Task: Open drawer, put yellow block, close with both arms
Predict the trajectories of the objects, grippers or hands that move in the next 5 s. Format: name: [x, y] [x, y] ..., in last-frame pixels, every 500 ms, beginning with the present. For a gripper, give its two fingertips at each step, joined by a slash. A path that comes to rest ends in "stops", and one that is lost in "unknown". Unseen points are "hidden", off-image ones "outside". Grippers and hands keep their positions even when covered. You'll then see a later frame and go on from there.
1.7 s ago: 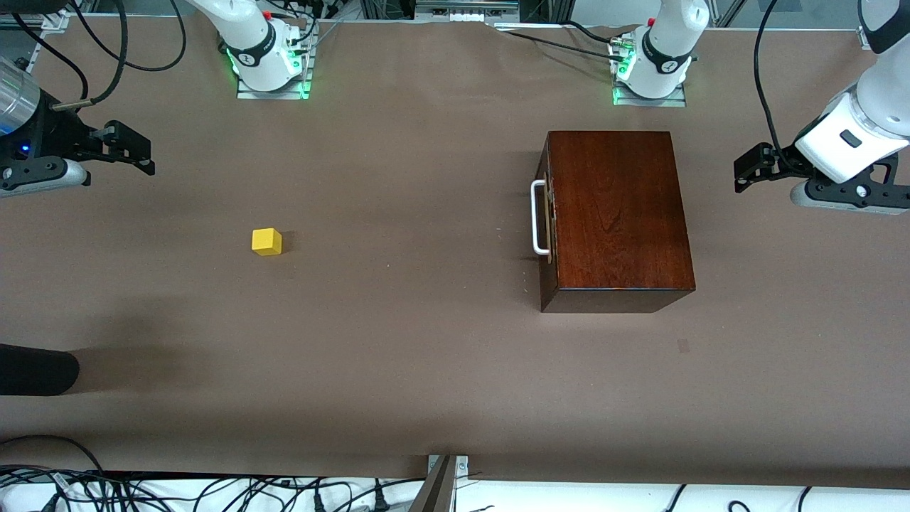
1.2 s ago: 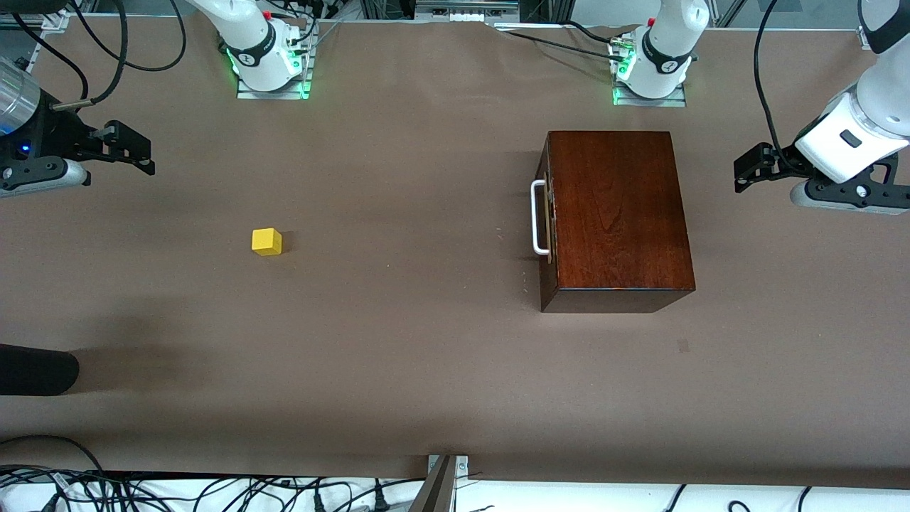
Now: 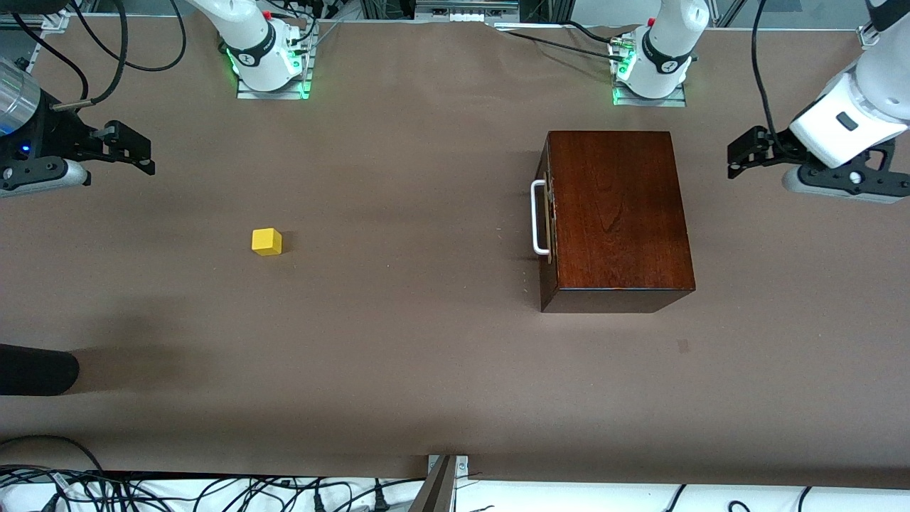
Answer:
robot's left gripper: [733, 171]/[792, 179] [712, 189]/[770, 198] [709, 183]/[766, 192] [698, 178]/[755, 189] [698, 176]/[755, 187] [690, 175]/[747, 185] [646, 190]/[700, 195] [528, 171]/[578, 171] [484, 193]/[529, 191] [482, 207]/[524, 204] [502, 214]/[542, 211]

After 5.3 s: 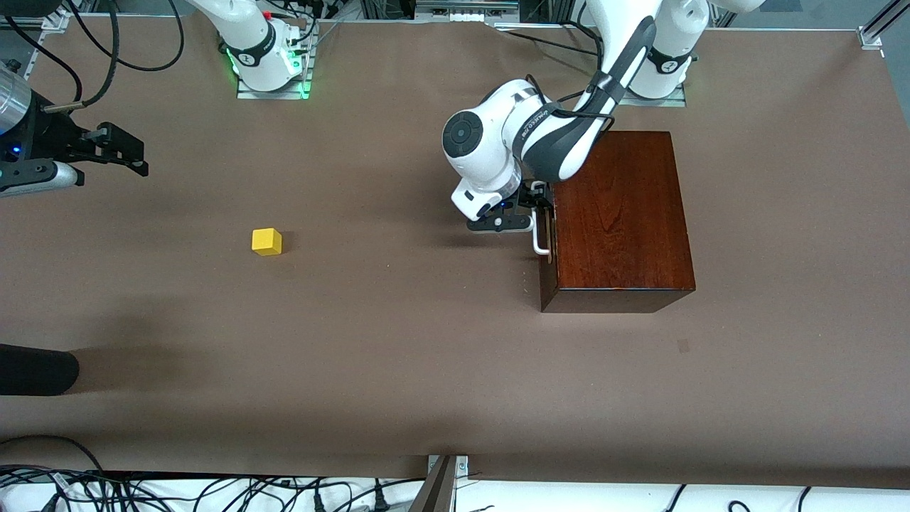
yellow block: [267, 242] [267, 242] [267, 242] [267, 242] [267, 242] [267, 242] [267, 242] [267, 243] [266, 249] [336, 241] [422, 212]
wooden drawer with white handle: [606, 219] [604, 219] [593, 219] [573, 219] [564, 219] stops
robot's left gripper: [503, 212]/[542, 209] [499, 211]/[537, 208] [485, 216]/[523, 214] [463, 218]/[502, 216] [455, 218]/[494, 214] [446, 215]/[486, 210] [473, 197]/[517, 194] [553, 201]/[605, 208] [653, 183]/[710, 192] [706, 175]/[757, 185] [701, 174]/[753, 184]
robot's right gripper: [86, 180]/[144, 171] [92, 186]/[149, 178] [127, 213]/[178, 205] [158, 241]/[205, 233] [211, 256]/[250, 251] [245, 249]/[281, 245] [248, 239]/[283, 236] [256, 239]/[280, 237] [257, 245]/[277, 243] [301, 248]/[323, 238] [416, 212]/[432, 193]

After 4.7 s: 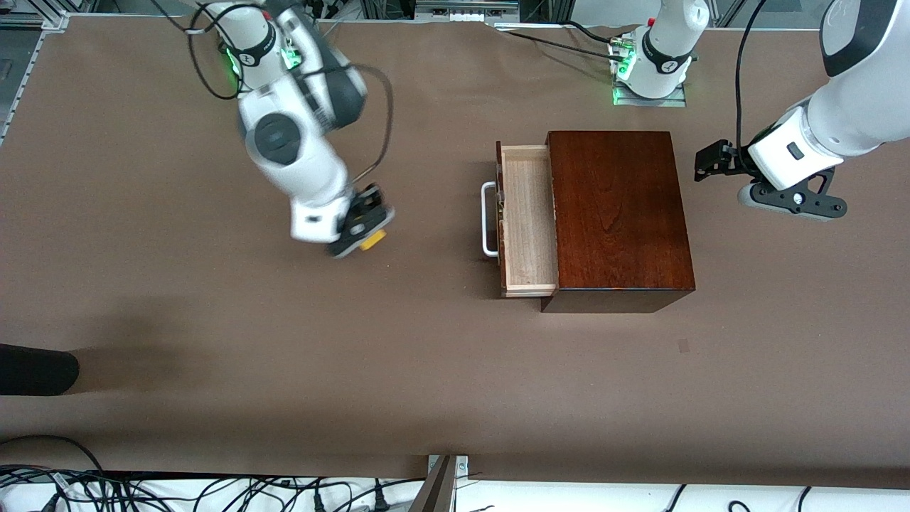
yellow block: [370, 236] [457, 197] [518, 171] [527, 175] [526, 186] [522, 193] stops
robot's left gripper: [701, 174]/[753, 185] [703, 173]/[755, 183] [704, 171]/[757, 181] [705, 171]/[757, 181] [705, 171]/[757, 181] [705, 171]/[757, 181] [705, 171]/[757, 181] [705, 171]/[757, 181] [695, 163]/[747, 178] [658, 139]/[702, 174] [556, 147]/[574, 193]
robot's right gripper: [347, 238]/[367, 224] [451, 202]/[464, 183] [508, 176]/[516, 156] [517, 188]/[521, 169] [519, 198]/[519, 178] [517, 206]/[515, 187] [514, 209]/[511, 189] [526, 196]/[526, 160] [471, 194]/[491, 157] [252, 224]/[310, 188] [127, 218]/[188, 196]

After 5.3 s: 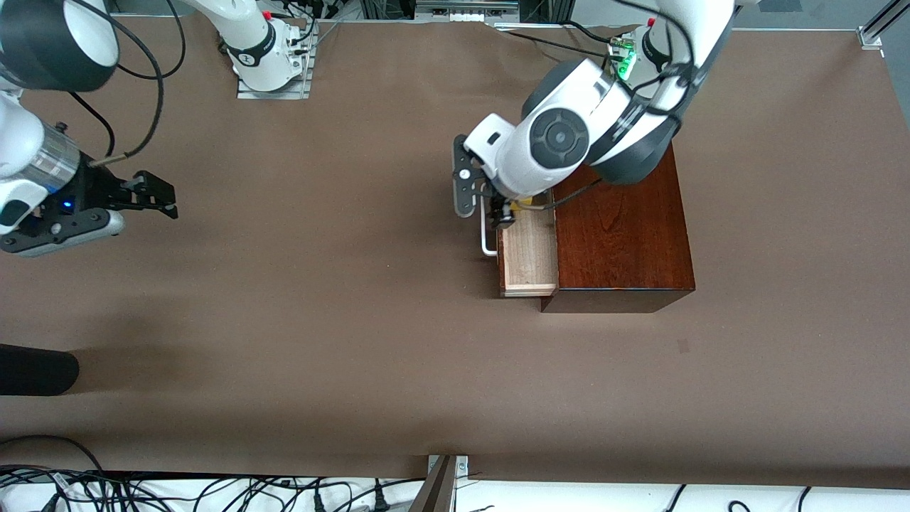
wooden drawer with white handle: [557, 219] [557, 219] [557, 219] [562, 219] [587, 219] [606, 219] stops
robot's left gripper: [491, 169]/[494, 215] [454, 185]/[449, 226] [449, 191]/[442, 229] [480, 199]/[477, 236] [507, 203]/[507, 242] [527, 206]/[530, 245] [523, 204]/[528, 243] [490, 158]/[514, 197] [563, 160]/[605, 192] [667, 169]/[722, 190] [736, 192]/[796, 197]
robot's right gripper: [118, 229]/[173, 214] [131, 228]/[185, 217] [131, 226]/[185, 215] [128, 221]/[183, 209] [123, 219]/[179, 207] [127, 208]/[182, 196] [117, 197]/[173, 184] [103, 195]/[159, 182] [101, 192]/[157, 180] [99, 186]/[154, 174] [97, 183]/[152, 171]

